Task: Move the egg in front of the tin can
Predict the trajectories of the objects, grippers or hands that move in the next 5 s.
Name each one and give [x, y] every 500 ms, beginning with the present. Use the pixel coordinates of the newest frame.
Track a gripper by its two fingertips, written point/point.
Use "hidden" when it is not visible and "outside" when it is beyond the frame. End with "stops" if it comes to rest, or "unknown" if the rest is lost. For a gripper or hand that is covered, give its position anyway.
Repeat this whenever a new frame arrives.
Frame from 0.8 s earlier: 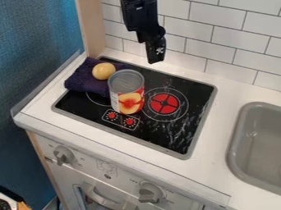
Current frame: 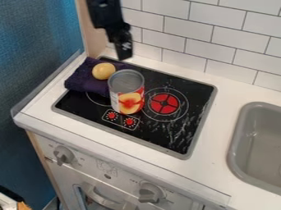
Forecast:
pale yellow egg: [104, 71] [104, 71] [104, 70] [104, 70] [111, 58] [119, 44] [138, 45] [152, 93] [152, 120] [155, 122] [156, 123]
black robot gripper: [126, 58]/[124, 47] [118, 65]/[118, 54] [111, 72]/[112, 60] [103, 78]/[106, 67] [108, 69]/[110, 58] [115, 56]/[117, 45] [133, 58]/[134, 47] [143, 108]/[146, 96] [144, 137]/[148, 123] [147, 136]/[150, 121] [149, 136]/[152, 120]

